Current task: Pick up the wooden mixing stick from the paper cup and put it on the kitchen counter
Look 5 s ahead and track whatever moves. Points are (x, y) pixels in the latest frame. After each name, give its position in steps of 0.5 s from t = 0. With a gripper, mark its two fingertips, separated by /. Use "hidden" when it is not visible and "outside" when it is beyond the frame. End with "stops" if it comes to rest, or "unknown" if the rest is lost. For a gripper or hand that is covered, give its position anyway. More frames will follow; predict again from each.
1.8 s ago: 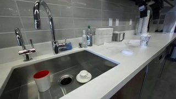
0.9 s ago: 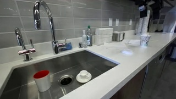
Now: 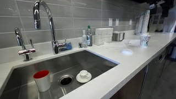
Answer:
gripper: (164, 18)/(153, 15) outside/(172, 14) outside/(172, 13) outside/(172, 13) outside/(164, 16) (161, 23)/(148, 23) (154, 26)/(143, 26) (153, 27)/(143, 26) (154, 27)/(143, 27) (158, 30)/(147, 31) (156, 32)/(148, 33)

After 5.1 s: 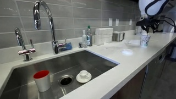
wooden mixing stick: (145, 40) (145, 40) (145, 39) (145, 38) (145, 36) (148, 30) (152, 25) (151, 25) (149, 25) (147, 27) (143, 33)
gripper: (154, 32)/(148, 33) (151, 33)/(146, 33) (148, 34)/(146, 34) (148, 34)/(147, 34) (149, 29)/(148, 29) (155, 23)/(154, 23) (159, 20)/(159, 20) (156, 18)/(156, 18) (152, 21)/(152, 21) (152, 21)/(152, 21) (147, 29)/(147, 29)

